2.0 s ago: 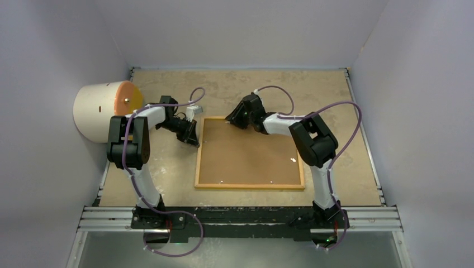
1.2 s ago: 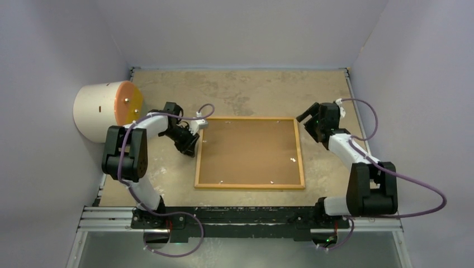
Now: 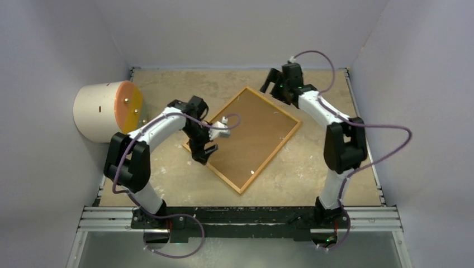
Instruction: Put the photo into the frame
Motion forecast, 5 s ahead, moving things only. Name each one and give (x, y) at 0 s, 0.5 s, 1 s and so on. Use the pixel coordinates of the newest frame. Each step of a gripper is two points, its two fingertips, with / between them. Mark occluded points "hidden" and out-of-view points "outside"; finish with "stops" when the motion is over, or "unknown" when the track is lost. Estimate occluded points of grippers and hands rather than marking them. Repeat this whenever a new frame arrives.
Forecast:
robot's left gripper: (204, 150)/(206, 164) (183, 123)/(188, 128) (190, 138)/(193, 142) (198, 164)/(200, 169) (201, 152)/(203, 154) stops
robot's right gripper: (261, 90)/(278, 98) (274, 142)/(290, 151) (268, 139)/(282, 149) (271, 126)/(286, 135) (241, 137)/(252, 143) (212, 157)/(222, 162) (205, 157)/(213, 161) (205, 156)/(211, 159) (203, 155)/(209, 158) (207, 159)/(214, 161) (206, 155)/(212, 157)

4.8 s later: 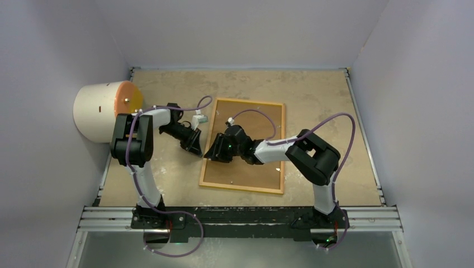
robot's left gripper: (202, 154)/(203, 155) (202, 155)/(203, 155) (203, 155)/(204, 156) (202, 155)/(203, 156) (201, 150)/(203, 151) (206, 130)/(208, 131) (201, 142)/(203, 145) (205, 156)/(206, 159) (205, 122)/(208, 124) (211, 123)/(213, 124) (212, 124)/(213, 124)
robot's right gripper: (206, 156)/(212, 158) (205, 154)/(211, 156) (205, 154)/(210, 156) (205, 153)/(209, 155) (215, 141)/(222, 145) (233, 117)/(242, 122) (282, 109)/(294, 121) (275, 115)/(287, 125) (257, 97)/(267, 103) (221, 106)/(228, 110) (215, 110)/(221, 112)

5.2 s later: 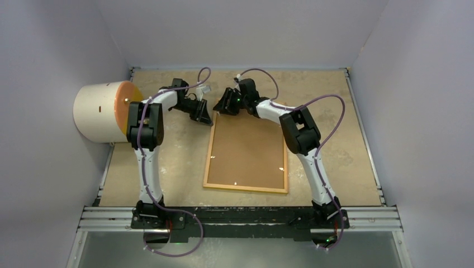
robot's right gripper: (214, 109)/(220, 112) (213, 111)/(218, 113) (214, 108)/(221, 111) (252, 95)/(259, 100) (255, 106)/(261, 110) (255, 104)/(260, 108) stops

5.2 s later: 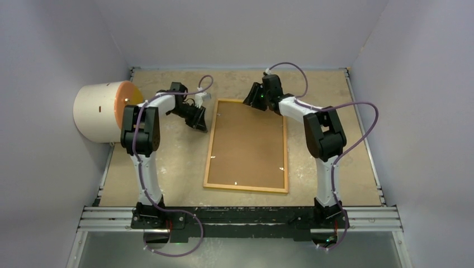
yellow wooden picture frame: (249, 144) (257, 144) (264, 145) (264, 145) (264, 145) (264, 145) (262, 145) (229, 135) (202, 128) (221, 124) (243, 121)
robot's left gripper: (206, 130)/(208, 131) (208, 146)/(209, 148) (223, 157)/(225, 161) (182, 119)/(192, 129) (173, 120)/(185, 131) (169, 119)/(183, 131) (166, 122)/(180, 132) (153, 116)/(168, 123) (151, 106)/(165, 113) (188, 100)/(198, 109) (202, 104)/(212, 113)
robot's right gripper: (245, 102)/(252, 105) (276, 103)/(292, 112) (268, 122)/(285, 128) (218, 134)/(231, 133) (224, 141)/(232, 140) (226, 144)/(231, 143) (224, 144)/(225, 143) (195, 119)/(196, 119) (179, 104)/(180, 105) (212, 89)/(215, 93) (250, 89)/(257, 100)

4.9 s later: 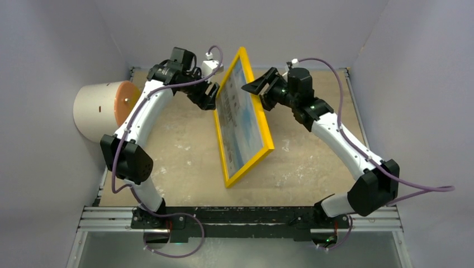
yellow wooden picture frame: (240, 120) (246, 128) (241, 133) (240, 135) stops
robot's left gripper: (206, 98)/(215, 107) (183, 133)/(192, 141) (185, 135)/(194, 142) (186, 135)/(194, 142) (186, 136)/(194, 143) (185, 136)/(195, 146) (173, 119)/(190, 129) (170, 123)/(189, 130) stops
robot's right gripper: (243, 87)/(250, 98) (263, 110)/(270, 118) (262, 128)/(268, 136) (258, 138)/(266, 149) (260, 131)/(275, 141) (271, 132)/(289, 139) (307, 120)/(327, 128) (314, 125)/(333, 134) (312, 138)/(332, 145) (307, 120)/(327, 125) (305, 120)/(326, 125)

